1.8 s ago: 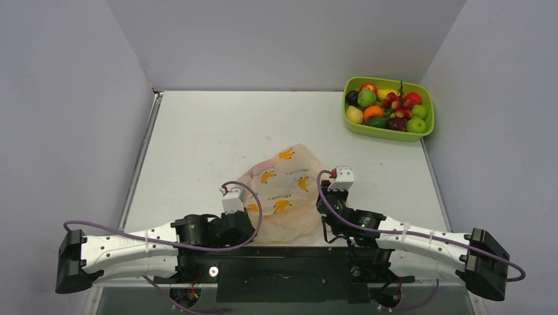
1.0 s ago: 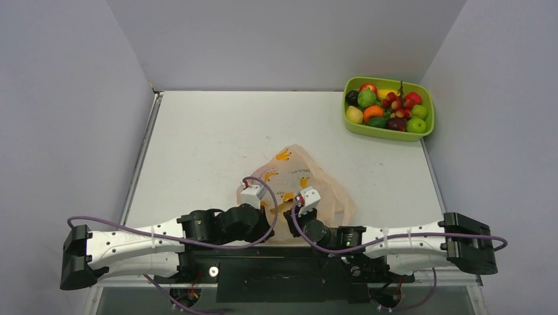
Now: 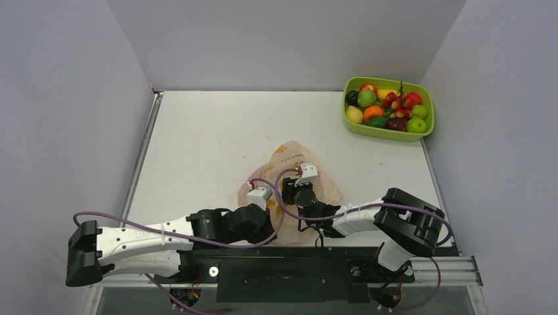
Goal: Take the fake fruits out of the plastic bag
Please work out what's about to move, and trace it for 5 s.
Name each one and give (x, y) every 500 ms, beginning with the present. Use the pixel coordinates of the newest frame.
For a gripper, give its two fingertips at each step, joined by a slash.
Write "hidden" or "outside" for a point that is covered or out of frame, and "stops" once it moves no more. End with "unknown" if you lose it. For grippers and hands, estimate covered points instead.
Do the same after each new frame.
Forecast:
dark green avocado: hidden hidden (281, 188) (280, 194) (291, 197) (322, 173) (360, 125) hidden hidden hidden hidden
robot's left gripper: (275, 235)/(276, 235) (275, 234)/(277, 234) (268, 228)/(270, 228) (269, 231)/(270, 231) (268, 227)/(270, 227) (264, 228)/(265, 228) (265, 231)/(267, 231) stops
robot's right gripper: (281, 183)/(293, 180) (276, 178)/(289, 176) (273, 182)/(285, 179) (269, 185)/(280, 182) (278, 194)/(289, 190) (316, 168)/(329, 165) (360, 120)/(372, 126) (374, 94)/(384, 101) (384, 93)/(394, 101) (385, 94)/(401, 103) (361, 102)/(379, 110)

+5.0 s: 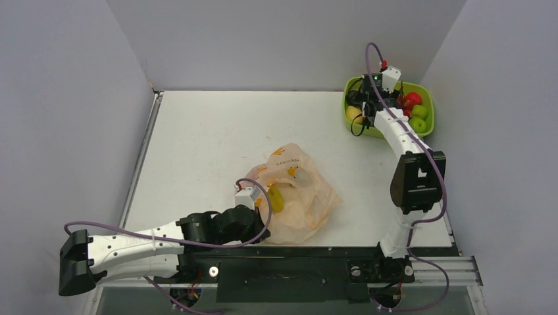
yellow starfruit: (275, 198) (274, 198) (274, 198) (273, 199) (272, 201) (272, 201) (271, 199) (275, 196) (289, 193) (324, 165) (350, 134)
robot's right gripper: (363, 102)/(381, 110) (318, 138)/(337, 141) (284, 185)/(300, 179) (274, 204)/(288, 199) (264, 205)/(282, 197) (265, 201)/(284, 195) (265, 198)/(278, 193) (270, 199)/(283, 195) (279, 207)/(291, 200) (314, 165)/(329, 163) (350, 133)/(364, 139)

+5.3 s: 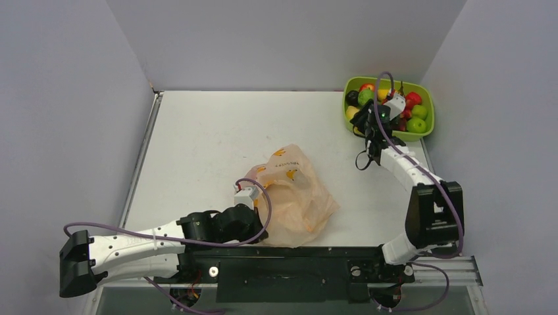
robot's left gripper: (266, 234)/(268, 234) (267, 234)/(269, 234) (267, 234)/(269, 235) (268, 234)/(269, 234) (267, 234)/(268, 234) (267, 235)/(269, 235) (265, 229)/(266, 229) (291, 188)/(292, 188) (264, 227)/(266, 227) (247, 248)/(249, 248) (254, 251)/(256, 251)
robot's right gripper: (358, 116)/(370, 124) (362, 93)/(373, 100) (360, 102)/(375, 110) (359, 111)/(377, 118) (326, 151)/(345, 155) (309, 185)/(325, 182) (283, 213)/(291, 209) (284, 198)/(292, 197) (285, 204)/(298, 201) (274, 208)/(289, 203) (271, 205)/(279, 203)

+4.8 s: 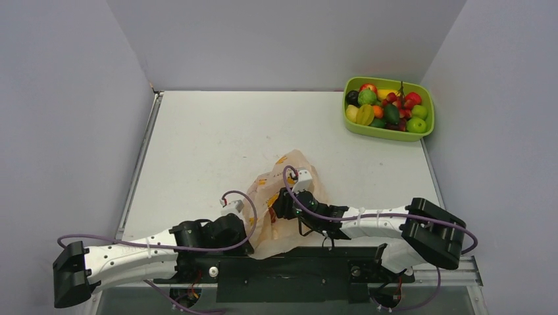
translucent plastic bag with banana prints: (286, 204) (287, 205) (290, 203) (292, 198) (293, 198) (293, 199) (293, 199) (293, 198) stops
bunch of red grapes: (274, 214) hidden hidden (282, 212) (287, 207) (289, 201) (330, 169) (375, 138) (401, 123) hidden hidden
round red fruit: hidden hidden (276, 198) (277, 194) (280, 194) (281, 194) (282, 194) (281, 191) stops
robot's left gripper: (251, 250)/(253, 250) (259, 250)/(260, 250) (261, 244)/(262, 244) (259, 239)/(260, 239) (264, 240)/(265, 240) (267, 241)/(269, 241) (266, 242)/(268, 242) (263, 239)/(265, 239) stops
robot's right gripper: (272, 204)/(281, 202) (269, 207)/(275, 205) (268, 206)/(270, 206) (288, 203)/(289, 203) (284, 186)/(286, 186) (282, 178)/(284, 178) (333, 138)/(335, 138) (398, 100)/(400, 101) (430, 98)/(431, 99) (417, 86)/(419, 87) (409, 77)/(411, 79)

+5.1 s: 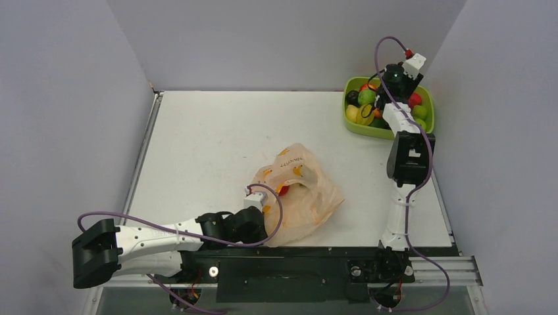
robot's right gripper: (405, 81)/(415, 87) (386, 80)/(405, 90) (352, 91)/(374, 100) (290, 167)/(311, 164) (286, 193)/(304, 189) (280, 192)/(292, 189) (276, 185)/(293, 184) (271, 180)/(292, 181) (270, 177)/(290, 178) (272, 180)/(287, 180) (274, 194)/(289, 193)

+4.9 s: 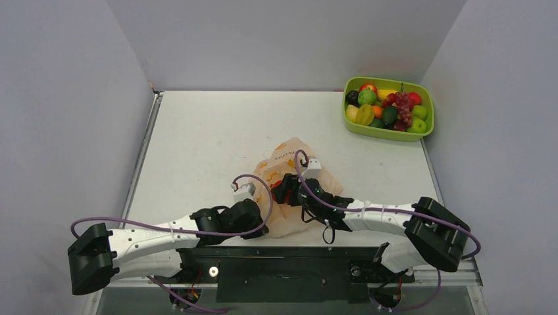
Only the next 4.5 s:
round red fruit: (280, 190) (295, 192) (329, 154) (354, 127) hidden hidden hidden hidden (385, 89) (385, 89)
robot's left gripper: (266, 229)/(268, 229) (264, 232)/(265, 232) (266, 235)/(267, 235) (265, 238)/(267, 238) (270, 238)/(271, 238) (269, 241)/(271, 242) (271, 241)/(272, 241) (271, 241)/(273, 241) (272, 240)/(274, 240) (276, 235)/(277, 235)
robot's right gripper: (274, 190)/(289, 190) (286, 197)/(301, 194) (327, 149)/(345, 153) (354, 116)/(370, 125) (366, 93)/(381, 101) (380, 77)/(394, 85) (375, 84)/(393, 93) (375, 90)/(397, 99) (369, 118)/(390, 129) (339, 133)/(362, 139)

